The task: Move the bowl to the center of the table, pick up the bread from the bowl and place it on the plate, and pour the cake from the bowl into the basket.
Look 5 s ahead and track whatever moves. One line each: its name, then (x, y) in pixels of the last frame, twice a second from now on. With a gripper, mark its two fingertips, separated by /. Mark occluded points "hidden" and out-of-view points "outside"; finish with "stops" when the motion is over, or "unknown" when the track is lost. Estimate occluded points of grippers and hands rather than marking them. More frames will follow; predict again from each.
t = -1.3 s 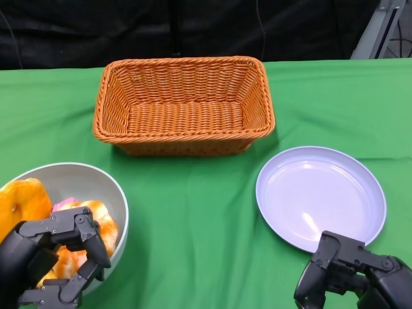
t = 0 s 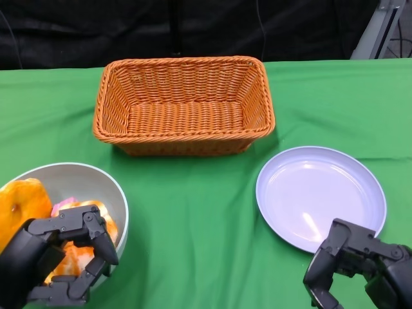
grey bowl: (55, 234) (55, 234) (55, 234) (55, 234) (55, 234) (55, 234) (57, 235) (71, 237) (100, 239) (130, 243) (168, 244)
orange and white ring bread: (77, 243) (77, 243) (77, 243) (77, 243) (77, 243) (77, 243) (81, 242) (100, 238) (130, 239) (161, 240) (197, 245)
golden ring bread: (17, 219) (17, 219) (17, 219) (17, 219) (17, 219) (17, 219) (19, 221) (30, 229) (57, 236) (85, 242) (122, 242)
yellow cake slice: (34, 278) (34, 278) (34, 278) (34, 278) (34, 278) (34, 278) (39, 279) (62, 282) (94, 288) (126, 293) (158, 294)
left gripper: (107, 259)/(116, 263) outside outside outside outside outside outside (0, 188)/(5, 176) (19, 195)/(35, 187) (49, 199)/(66, 193) (82, 195)/(100, 191)
right gripper: (314, 292)/(306, 285) (310, 292)/(301, 285) (305, 292)/(296, 284) (301, 291)/(291, 283) (297, 289)/(288, 282) (294, 289)/(284, 282) (288, 288)/(280, 281) stops

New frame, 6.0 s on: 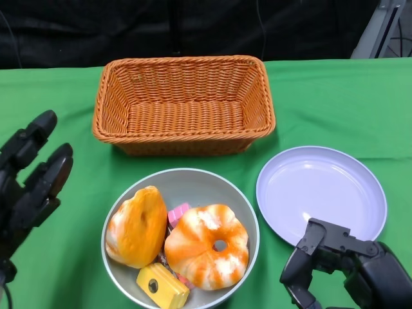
grey bowl: (180, 239) (180, 239) (180, 239) (180, 239) (180, 239) (180, 239) (180, 239) (179, 240) (175, 240) (170, 240) (168, 239)
orange and white ring bread: (207, 247) (207, 247) (207, 247) (207, 247) (207, 247) (206, 247) (205, 248) (201, 250) (194, 252) (190, 252) (188, 248)
golden ring bread: (136, 227) (136, 227) (136, 227) (136, 227) (136, 227) (136, 227) (136, 227) (135, 227) (131, 227) (128, 225) (127, 223)
yellow cake slice: (162, 286) (162, 286) (162, 286) (162, 286) (162, 286) (162, 286) (162, 286) (161, 287) (157, 287) (150, 286) (145, 284)
left gripper: (70, 158)/(54, 114) (67, 168)/(64, 133) (69, 169)/(80, 153) (72, 173)/(83, 162) (75, 173)/(85, 165) (79, 176)/(89, 167) (83, 178)/(92, 170) (82, 179)/(92, 172) (81, 179)/(93, 173) (82, 180)/(94, 175) (81, 183)/(95, 178)
right gripper: (291, 288)/(282, 281) (292, 284)/(277, 262) (276, 277)/(248, 230) (248, 267)/(208, 198) (223, 255)/(182, 191) (209, 255)/(174, 201) (204, 261)/(171, 212) (203, 269)/(166, 219) (191, 272)/(155, 223) (184, 270)/(151, 226) (180, 260)/(151, 221)

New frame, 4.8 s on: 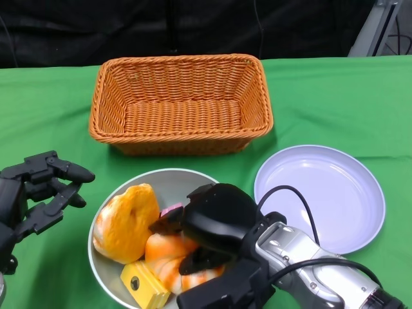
orange and white ring bread: (188, 253) (188, 237) (210, 212) (233, 188) (256, 163) (276, 182) (297, 201) (306, 200) (297, 169) (294, 190) (297, 201)
right gripper: (180, 270)/(149, 228) (180, 242)/(154, 208) (207, 210)/(185, 176) (235, 178)/(216, 143) (262, 146)/(247, 111) (281, 166)/(267, 133) (300, 186)/(288, 156) (315, 195)/(303, 165) (325, 187)/(310, 153) (320, 203)/(304, 161) (319, 217)/(294, 162)

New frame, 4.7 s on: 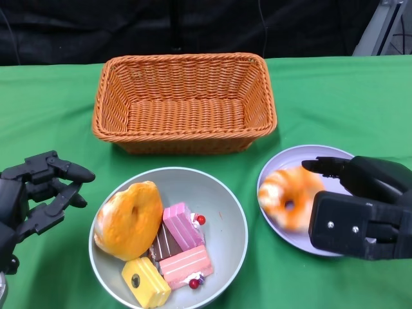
orange and white ring bread: (293, 198) (299, 203) stops
golden ring bread: (128, 221) (128, 221) (128, 221) (128, 221) (128, 221) (128, 221) (128, 221) (127, 224) (128, 225) (132, 227) (137, 229)
left gripper: (82, 183)/(95, 177) (82, 182)/(95, 176) (82, 180)/(96, 174) (82, 176)/(93, 170) (62, 171)/(69, 161) (54, 171)/(55, 165) (51, 168)/(49, 163) (50, 165)/(52, 158) (48, 165)/(52, 157) stops
right gripper: (319, 209)/(302, 164) (319, 222)/(289, 161) (247, 234)/(209, 171) (194, 252)/(154, 193) (164, 245)/(125, 189) (146, 236)/(106, 180) (141, 239)/(102, 185) (143, 246)/(99, 192) (145, 236)/(106, 194) (154, 245)/(118, 205) (164, 255)/(130, 216)

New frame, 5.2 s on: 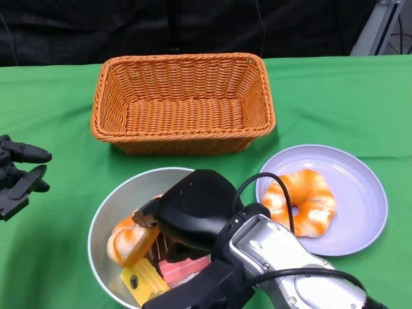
golden ring bread: (138, 230) (136, 228) (137, 229) (136, 229) (134, 231) (134, 227) (134, 209) (146, 192) (202, 164) (278, 149) (327, 170)
right gripper: (166, 258)/(133, 218) (161, 251)/(127, 210) (157, 250)/(126, 214) (155, 248)/(124, 215) (151, 245)/(119, 217) (147, 231)/(119, 209) (149, 209)/(121, 189) (164, 192)/(136, 167) (223, 162)/(196, 134) (296, 153)/(286, 124) (344, 173)/(330, 147)

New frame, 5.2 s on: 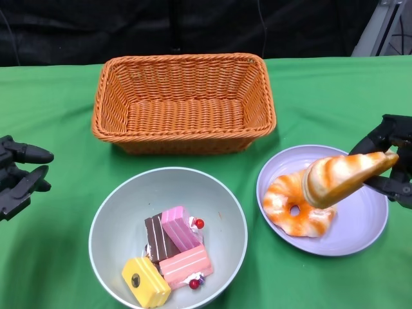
golden ring bread: (346, 178) (380, 188) (389, 192) (374, 196) (359, 201) (354, 205) (350, 204) (346, 203) (342, 200) (340, 193) (337, 186)
right gripper: (364, 181)/(348, 156) (396, 191)/(379, 166) (403, 194)/(385, 172) (387, 197)/(367, 179) (371, 203)/(351, 184) (364, 208)/(344, 181) (356, 206)/(339, 165) (349, 204)/(334, 149) (344, 199)/(331, 135) (344, 190)/(329, 124) (344, 181)/(327, 114)

